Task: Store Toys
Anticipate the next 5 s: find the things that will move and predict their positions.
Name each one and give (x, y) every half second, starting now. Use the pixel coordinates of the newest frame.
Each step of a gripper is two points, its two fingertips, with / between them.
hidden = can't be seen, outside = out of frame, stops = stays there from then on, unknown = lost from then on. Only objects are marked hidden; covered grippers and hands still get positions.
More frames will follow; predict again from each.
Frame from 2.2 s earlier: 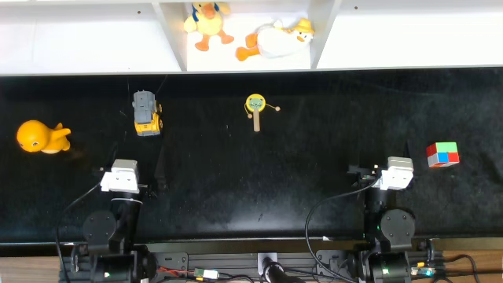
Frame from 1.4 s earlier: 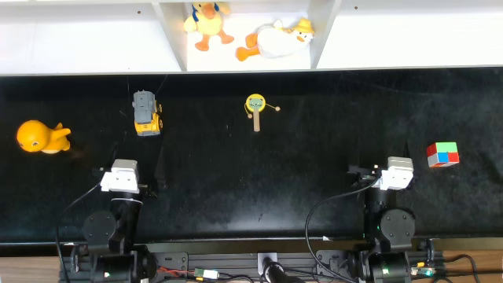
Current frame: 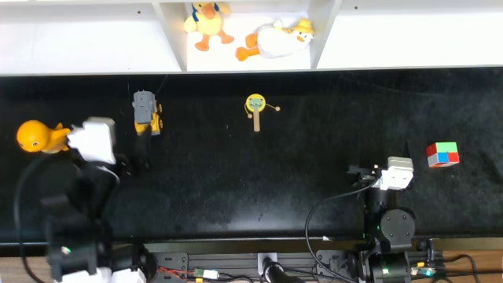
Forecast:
orange dinosaur toy: (42, 138) (42, 138) (42, 138) (42, 138) (42, 138) (43, 138) (40, 118) (36, 91) (39, 83) (39, 72) (41, 61)
robot's left gripper: (101, 120)/(145, 124) (57, 134)/(96, 132) (25, 150)/(63, 138) (1, 155)/(42, 141) (11, 147)/(49, 135) (16, 140)/(53, 133) (27, 136)/(37, 134) (18, 88)/(27, 86) (31, 86)/(41, 83) (22, 72)/(32, 68) (26, 63)/(37, 59)

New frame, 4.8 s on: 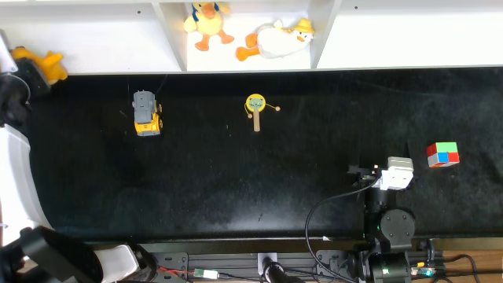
orange dinosaur toy: (39, 65) (42, 55) (45, 56) (46, 53) stops
robot's left gripper: (22, 68)/(33, 64) (25, 57)/(36, 53) (29, 59)/(40, 55) (29, 56)/(40, 51) (32, 49)/(44, 45) (24, 55)/(58, 42) (31, 68)/(69, 53) (77, 121)/(117, 110) (121, 126)/(158, 123) (128, 118)/(162, 115) (136, 118)/(158, 116)

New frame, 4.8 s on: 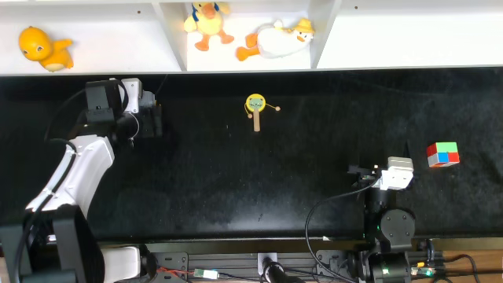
grey and yellow toy truck: (147, 113) (147, 113) (138, 100) (133, 75) (133, 55) (134, 50) stops
robot's left gripper: (132, 118)/(162, 115) (137, 117)/(157, 115) (122, 105)/(144, 104) (120, 77)/(142, 75) (121, 55)/(142, 53) (114, 53)/(151, 50) (115, 89)/(153, 87) (98, 107)/(143, 107) (118, 140)/(162, 144) (119, 145)/(162, 146) (119, 145)/(162, 146)

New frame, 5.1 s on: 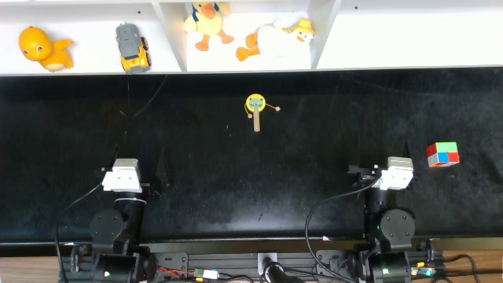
yellow rattle drum: (256, 109) (256, 109) (256, 109) (256, 109) (256, 109) (256, 109) (256, 109) (254, 108) hidden (355, 103) (354, 78)
robot's right gripper: (360, 138)/(406, 142) (340, 142)/(382, 144) (293, 136)/(334, 141) (245, 127)/(283, 131) (238, 131)/(274, 135) (248, 131)/(283, 133) (246, 126)/(282, 126) (262, 128)/(263, 128) (277, 131)/(280, 131) (341, 137)/(344, 137) (364, 109)/(368, 108)

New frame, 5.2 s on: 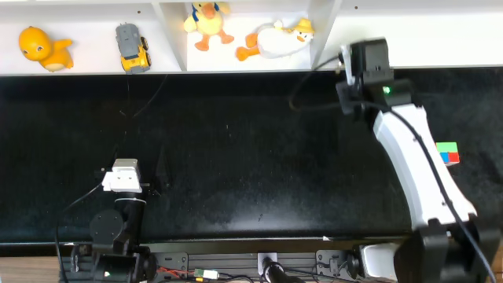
yellow rattle drum: (353, 61) hidden hidden hidden (348, 39) stops
robot's right gripper: (360, 85)/(364, 84) (352, 60)/(356, 59) (348, 59)/(357, 56) (342, 76)/(368, 68) (364, 114)/(411, 102) (368, 119)/(414, 111) (442, 148)/(490, 146) (431, 159)/(471, 152) (424, 163)/(463, 155) (424, 157)/(462, 157) (431, 155)/(454, 157)

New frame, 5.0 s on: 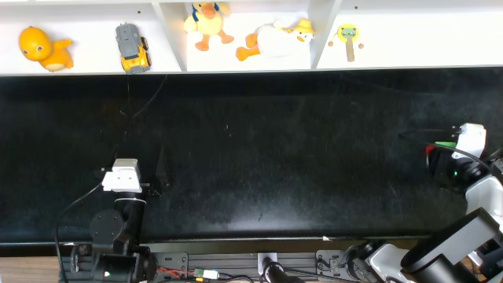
multicoloured puzzle cube: (442, 155) (438, 154) (435, 152) (435, 152) (435, 152) (435, 152) (435, 152) (435, 152) (436, 150) (444, 111) (443, 74)
robot's right gripper: (431, 155)/(454, 157) (432, 142)/(453, 144) (434, 104)/(458, 101) (420, 136)/(447, 136) (435, 151)/(467, 155) (425, 154)/(461, 157) (424, 153)/(457, 156) (422, 158)/(448, 160) (425, 157)/(445, 158) (434, 117)/(456, 118) (433, 80)/(454, 80)

